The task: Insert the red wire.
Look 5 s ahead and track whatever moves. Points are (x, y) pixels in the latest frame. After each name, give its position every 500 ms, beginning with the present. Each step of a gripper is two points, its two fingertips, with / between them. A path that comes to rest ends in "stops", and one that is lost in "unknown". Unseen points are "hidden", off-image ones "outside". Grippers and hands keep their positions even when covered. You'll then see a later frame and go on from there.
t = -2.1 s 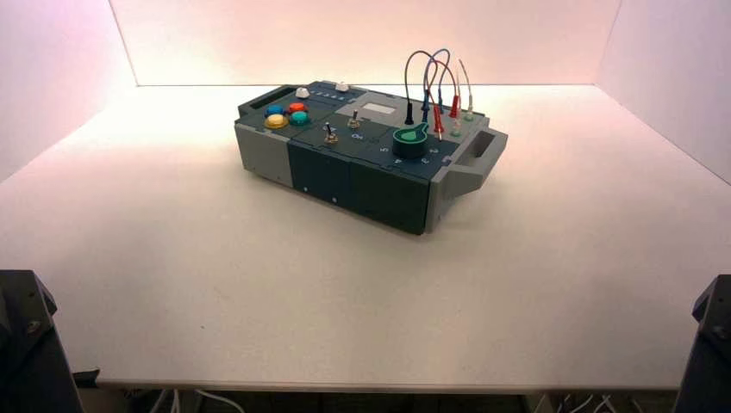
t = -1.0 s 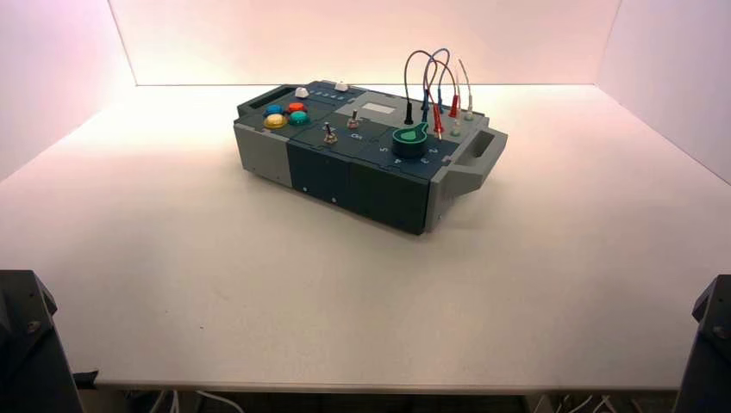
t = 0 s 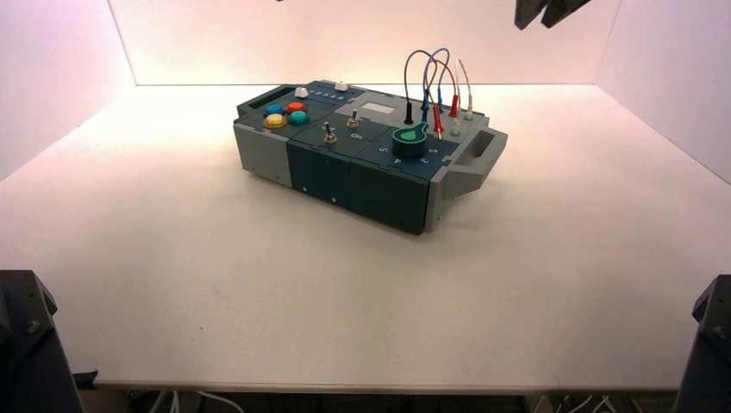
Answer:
robot's right gripper: (511, 19)/(565, 18) (474, 50)/(520, 47) (440, 70)/(481, 71) (426, 84)/(466, 84) (418, 89)/(457, 88) (437, 68)/(479, 61) (413, 80)/(454, 71) (415, 97)/(454, 82) (413, 109)/(448, 92) (417, 117)/(450, 102) (424, 125)/(450, 112)

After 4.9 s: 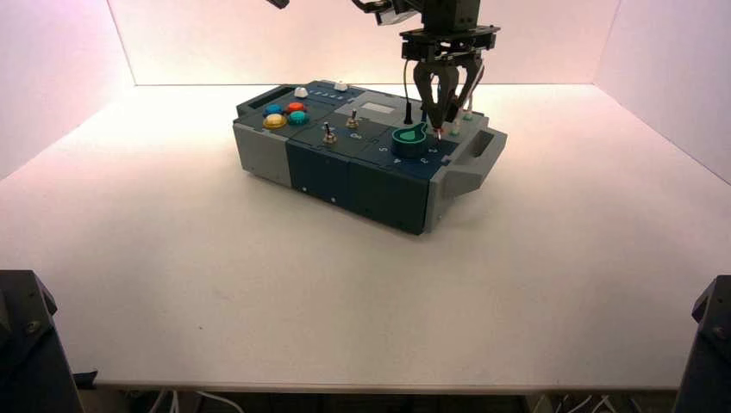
robot's right gripper: (423, 126)/(450, 112) (419, 124)/(445, 112) (430, 115)/(431, 115) (436, 101)/(436, 101) (433, 103)/(434, 103) (432, 107)/(432, 106) (434, 105)/(435, 105) (435, 104)/(435, 104) (435, 111)/(435, 111) (439, 123)/(440, 123) (440, 127)/(440, 127)

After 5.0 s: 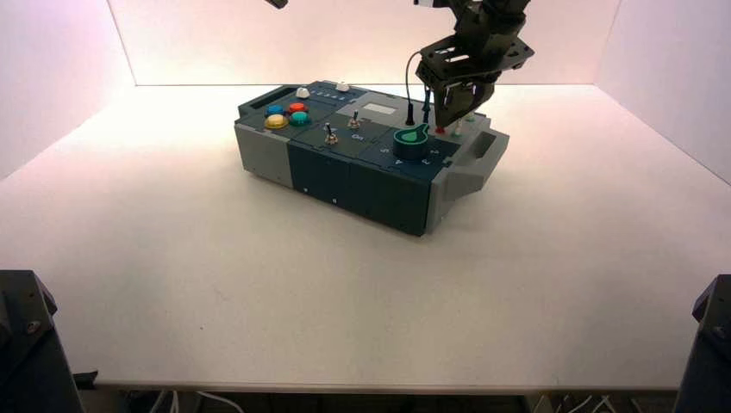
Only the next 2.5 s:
robot's right gripper: (440, 127)/(440, 127) (441, 128)/(442, 128) (431, 125)/(467, 112) (440, 74)/(474, 64) (484, 88)/(519, 76) (488, 88)/(516, 78)

